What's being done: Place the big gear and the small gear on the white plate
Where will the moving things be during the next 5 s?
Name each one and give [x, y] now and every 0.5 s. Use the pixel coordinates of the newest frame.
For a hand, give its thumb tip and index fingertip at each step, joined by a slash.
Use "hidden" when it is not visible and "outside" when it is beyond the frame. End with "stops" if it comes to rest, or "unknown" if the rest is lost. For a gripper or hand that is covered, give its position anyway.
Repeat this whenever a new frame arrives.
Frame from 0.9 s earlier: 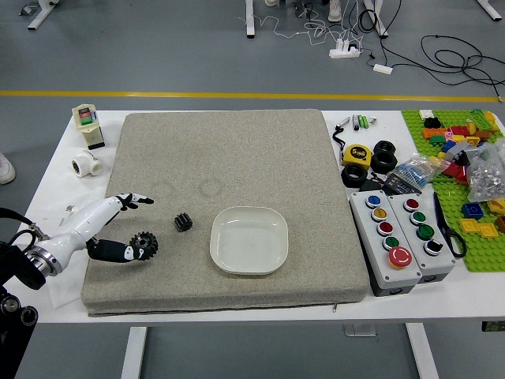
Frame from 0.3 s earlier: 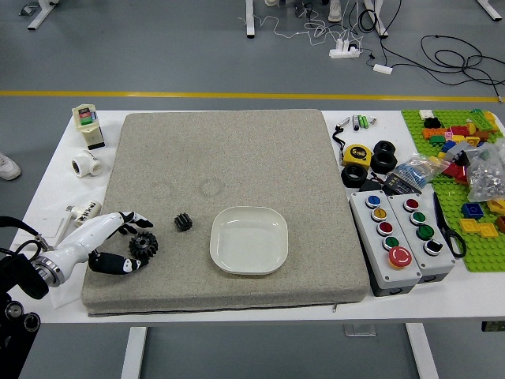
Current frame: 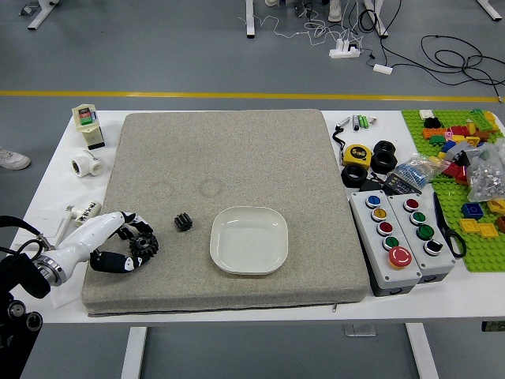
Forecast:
big dark metal gear: [144, 246] [144, 241] [172, 222] [249, 239] [254, 250] stops
small black gear: [183, 222] [183, 222] [183, 222] hidden hidden [183, 222] [183, 222] [180, 224] [182, 214] [208, 201] [243, 202]
white and black robot hand: [148, 257]/[151, 232] [150, 252]/[152, 231] [178, 236]/[182, 212] [251, 255]/[258, 231] [249, 267]/[264, 206] [209, 229]/[213, 175] [194, 233]/[198, 202] [182, 233]/[189, 212] [185, 221]/[190, 202] [209, 210]/[216, 190] [243, 212]/[252, 192]

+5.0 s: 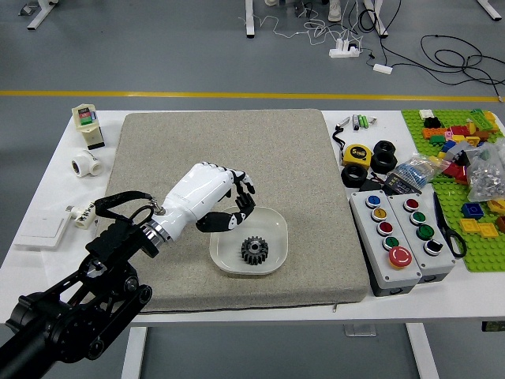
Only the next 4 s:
small black gear: [245, 203] [232, 231] [228, 240] stops
white and black robot hand: [245, 213]/[254, 193] [248, 222]/[257, 184] [207, 187]/[203, 141] [145, 166]/[134, 138] [123, 168]/[113, 155] [124, 173]/[115, 160] [123, 177]/[115, 164] [126, 182]/[117, 169] [127, 186]/[118, 173]

